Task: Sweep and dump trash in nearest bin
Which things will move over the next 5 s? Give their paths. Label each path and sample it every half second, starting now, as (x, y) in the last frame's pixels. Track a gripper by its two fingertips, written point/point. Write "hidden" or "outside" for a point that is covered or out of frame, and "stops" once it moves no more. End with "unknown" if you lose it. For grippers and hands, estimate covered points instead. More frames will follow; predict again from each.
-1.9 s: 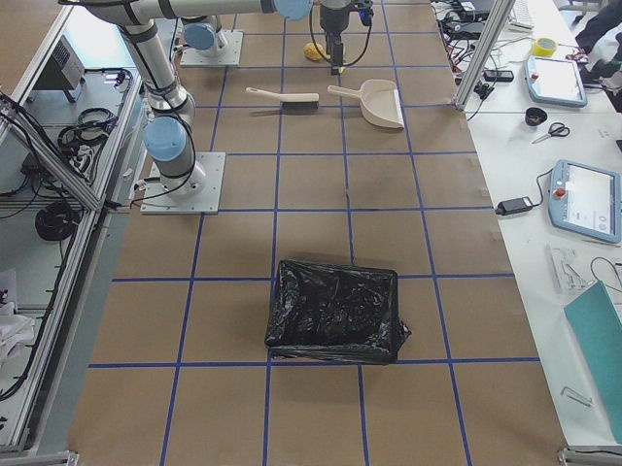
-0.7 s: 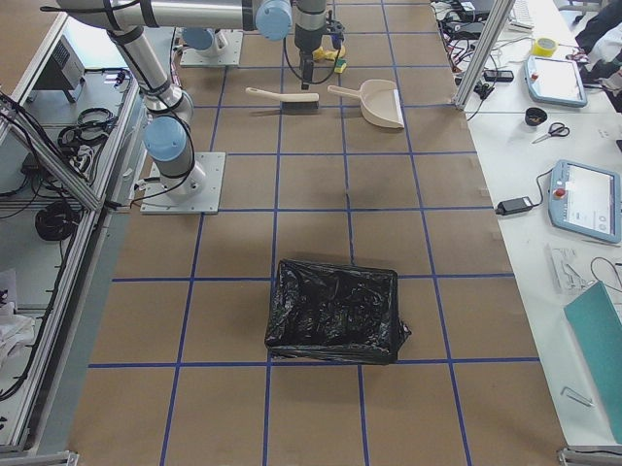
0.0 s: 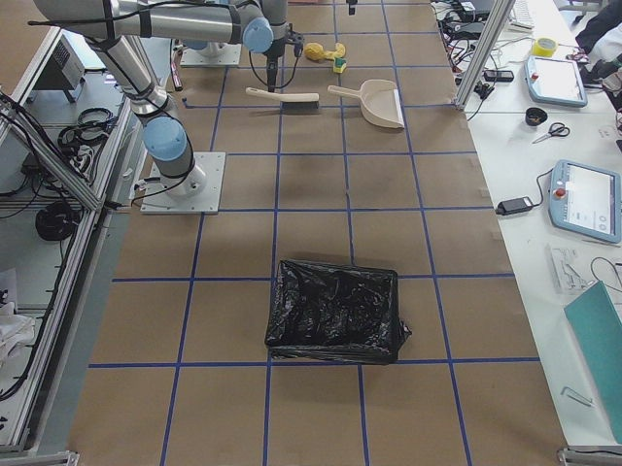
beige hand brush with black bristles: (290, 99) (290, 99) (290, 99) (290, 99) (290, 99) (290, 99) (292, 97) (295, 95) (302, 88) (308, 82) (313, 75)
beige dustpan: (377, 102) (377, 102) (377, 102) (377, 102) (376, 103) (376, 103) (389, 68) (399, 36) (378, 21) (358, 16) (338, 16)
robot's left gripper: (350, 12)/(353, 22) (350, 42)/(353, 54) (346, 69)/(347, 83) (342, 85)/(341, 99) (338, 91)/(337, 99) (336, 91)/(335, 96) (353, 69)/(352, 74) (362, 20)/(359, 24) outside outside outside
robot's right gripper: (266, 78)/(265, 94) (254, 85)/(252, 99) (254, 84)/(252, 97) (255, 86)/(254, 97) (255, 89)/(254, 100) (255, 92)/(254, 100) (255, 94)/(254, 98) (259, 91)/(258, 96) (268, 79)/(266, 84) (278, 68)/(276, 73) (285, 58)/(283, 62)

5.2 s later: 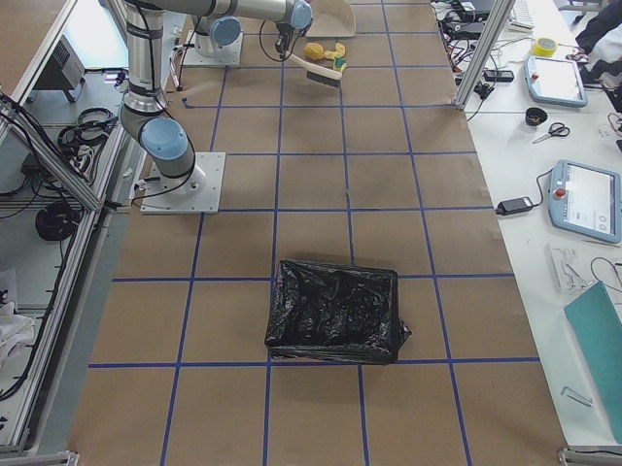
beige hand brush with black bristles: (316, 72) (311, 64) (307, 57) (312, 54) (320, 46) (321, 37) (321, 27) (321, 23) (322, 27) (323, 32) (333, 45)
round yellow bread roll: (314, 51) (314, 51) (314, 51) (314, 51) (317, 42) (317, 34) (317, 26) stops
curved yellow croissant: (335, 52) (335, 52) (335, 52) (335, 52) (344, 49) (347, 44) (350, 38) stops
robot's right gripper: (284, 53)/(281, 56) (274, 44)/(271, 47) (280, 39)/(277, 42) (283, 36)/(280, 39) (291, 31)/(288, 35) (295, 26)/(294, 30) (293, 26)/(294, 30) (287, 22)/(289, 27) (280, 19)/(280, 24) (289, 26)/(290, 30) (301, 36)/(300, 40)

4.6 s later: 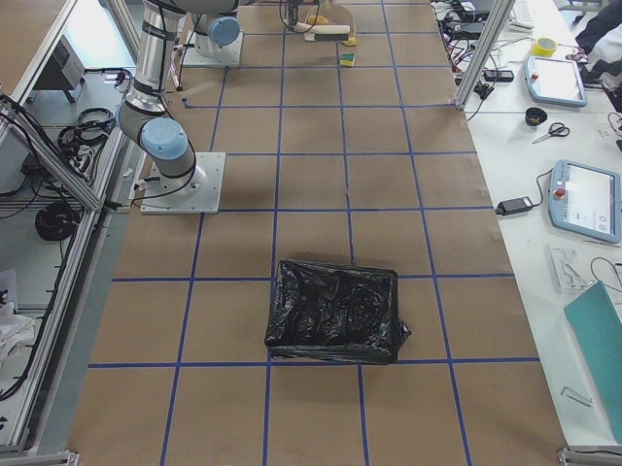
beige hand brush with black bristles: (324, 32) (334, 46) (344, 59) (344, 57) (345, 55) (341, 48) (334, 37) (327, 26) (328, 26) (336, 35) (343, 44)
curved yellow croissant: (348, 38) (348, 38) (348, 38) (348, 38) (348, 38) (346, 36) (343, 32) (341, 28) stops
yellow and green sponge: (347, 60) hidden hidden hidden hidden hidden hidden hidden hidden hidden (331, 20)
robot's right gripper: (291, 27)/(291, 31) (303, 38)/(302, 42) (314, 47)/(312, 50) (318, 47)/(316, 50) (315, 47)/(313, 51) (306, 43)/(306, 47) (300, 35)/(301, 39) (294, 29)/(296, 33) (296, 26)/(298, 30) (309, 24)/(310, 29) (305, 39)/(306, 43)

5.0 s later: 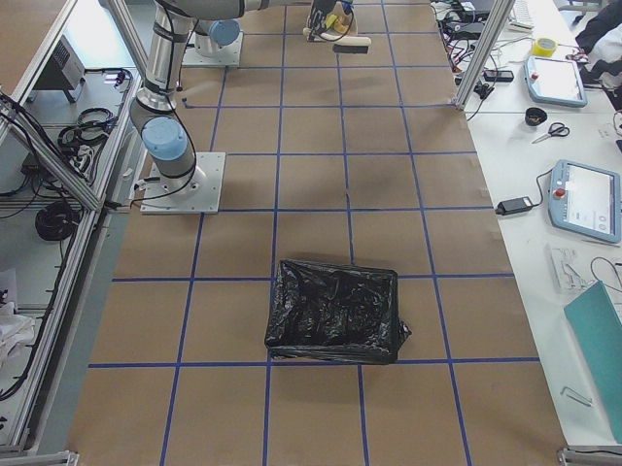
beige hand brush with black bristles: (344, 43) (328, 68) (313, 92) (305, 96) (302, 97) stops
robot's right gripper: (306, 37)/(307, 42) (282, 65)/(282, 69) (277, 83)/(276, 88) (269, 88)/(269, 92) (265, 90)/(265, 94) (263, 92)/(262, 96) (262, 93)/(262, 97) (263, 93)/(263, 97) (264, 91)/(263, 97) (266, 84)/(265, 98) (278, 74)/(278, 88)

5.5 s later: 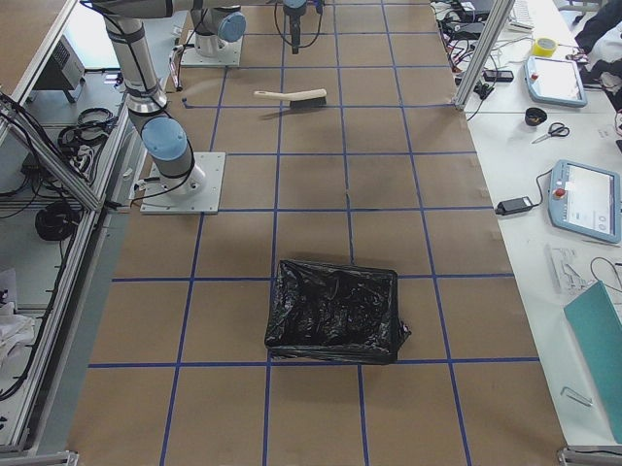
beige dustpan: hidden hidden hidden (372, 0) (377, 20) (382, 40) (383, 60) (379, 77) (377, 87) (375, 93) (374, 96)
robot's left gripper: outside outside outside outside outside (346, 21)/(343, 25) (340, 46)/(338, 50) (339, 64)/(337, 68) (336, 74)/(335, 78) (336, 78)/(336, 82) (335, 83)/(334, 88)
robot's right gripper: (293, 43)/(294, 57) (302, 29)/(304, 44) (321, 42)/(325, 59) (329, 54)/(335, 73) stops

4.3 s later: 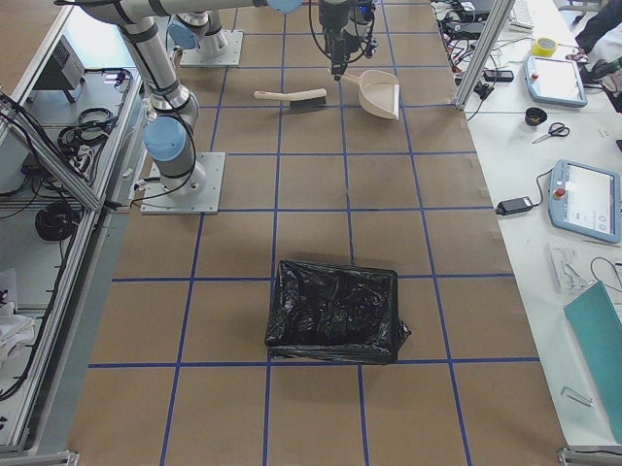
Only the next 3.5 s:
robot's left gripper: (336, 75)/(335, 80) (335, 81)/(335, 86) (334, 84)/(334, 89) (332, 84)/(332, 90) (331, 79)/(332, 91) (337, 58)/(338, 72) (347, 15)/(346, 26) outside

